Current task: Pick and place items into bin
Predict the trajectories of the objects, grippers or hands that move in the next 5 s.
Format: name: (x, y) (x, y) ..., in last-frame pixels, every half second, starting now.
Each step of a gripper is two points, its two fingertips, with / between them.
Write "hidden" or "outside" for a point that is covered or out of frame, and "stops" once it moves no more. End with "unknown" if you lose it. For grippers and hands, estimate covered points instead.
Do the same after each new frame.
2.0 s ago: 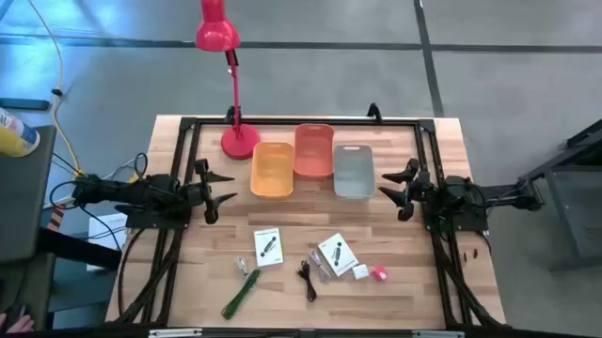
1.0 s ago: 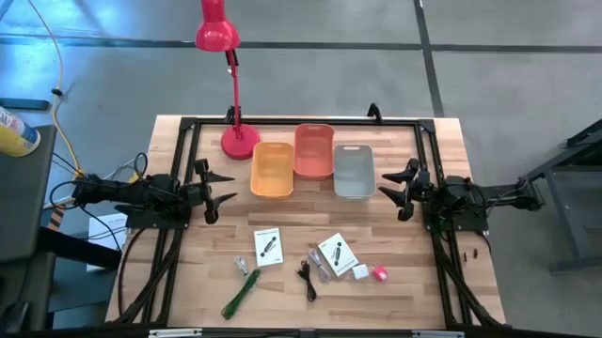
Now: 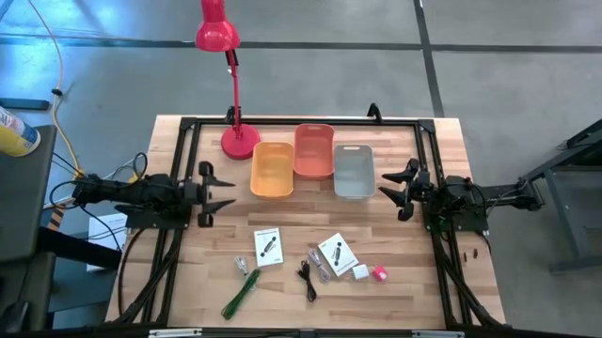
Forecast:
robot's left gripper: (236, 187)/(235, 200) (236, 189)/(234, 200) (236, 184)/(235, 193) (231, 210)/(223, 219) (231, 192)/(225, 204) (237, 208)/(231, 222) (243, 213)/(238, 226) (243, 209)/(238, 221) (244, 206)/(239, 218) stops
robot's right gripper: (379, 187)/(380, 176) (380, 186)/(381, 176) (390, 173)/(387, 168) (388, 182)/(382, 177) (354, 196)/(354, 184) (372, 205)/(376, 194) (378, 251)/(382, 242) (387, 288)/(393, 279) (383, 281)/(391, 268) (377, 280)/(386, 267) (376, 279)/(384, 267)

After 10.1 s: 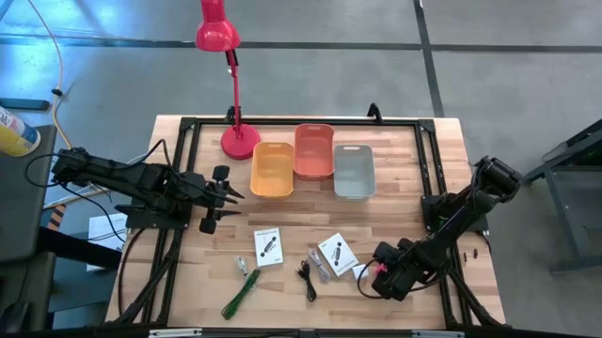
pink charger: (379, 273) (379, 273) (379, 273) (377, 267) (373, 253) (369, 238) (367, 211) (366, 176) (358, 167) (351, 169) (350, 170)
robot's right gripper: (380, 276)/(387, 265) (381, 274)/(386, 267) (380, 276)/(386, 266) (382, 278)/(387, 270) (377, 273)/(382, 266) (362, 244)/(367, 237) (360, 194)/(366, 187) (367, 158)/(375, 151) (360, 152)/(368, 144) (348, 167)/(354, 159) (349, 170)/(355, 162)

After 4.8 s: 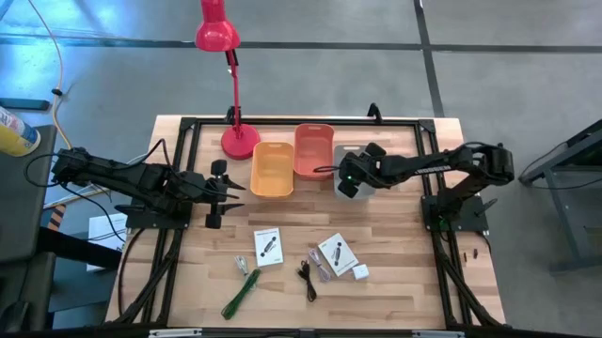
robot's right gripper: (349, 169)/(354, 162) (349, 170)/(354, 164) (353, 171)/(357, 165) (362, 218)/(363, 211) (365, 252)/(365, 244) (359, 279)/(358, 264) (360, 280)/(360, 265) (362, 280)/(360, 265) (362, 283)/(359, 268) (361, 283)/(360, 269) (363, 276)/(366, 265)

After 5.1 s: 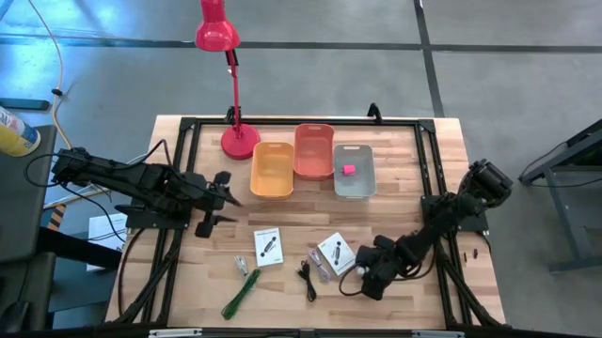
white charger: (362, 270) (366, 266) hidden hidden hidden (366, 192) (362, 186) (358, 179) (356, 177) (356, 180) (358, 186)
robot's right gripper: (365, 275)/(368, 263) (371, 263)/(377, 253) (374, 245)/(381, 238) (365, 229)/(373, 222) (363, 212)/(372, 205) (364, 195)/(372, 188) (358, 174)/(367, 167) (356, 164)/(364, 158) (349, 173)/(357, 166) stops

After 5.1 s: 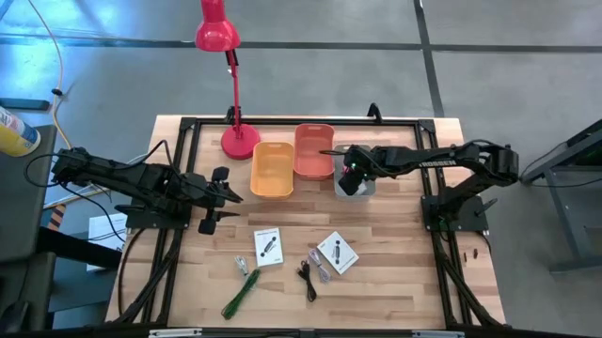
green cable bundle: (240, 295) (240, 295) (240, 295) (240, 295) (240, 295) (240, 295) (241, 293) (243, 287) (247, 275) (257, 262) (267, 248)
silver cable bundle: (245, 272) (245, 272) (245, 272) (245, 272) (245, 272) (245, 272) (247, 272) (247, 267) (250, 250) (261, 219) (273, 188)
robot's left gripper: (243, 201)/(240, 214) (241, 212)/(236, 224) (242, 250)/(234, 260) (248, 261)/(239, 271) (248, 261)/(239, 270) (249, 263)/(240, 272) (244, 268)/(241, 271) (237, 267)/(237, 267) (241, 242)/(241, 242) (254, 217)/(254, 217) (262, 184)/(262, 184)
robot's right gripper: (348, 176)/(356, 169) (345, 184)/(351, 175) (354, 223)/(357, 212) (380, 248)/(383, 236) (388, 250)/(392, 238) (387, 248)/(391, 237) (386, 247)/(391, 236) (386, 247)/(391, 235) (387, 244)/(391, 232) (384, 239)/(389, 228) (384, 239)/(389, 228)

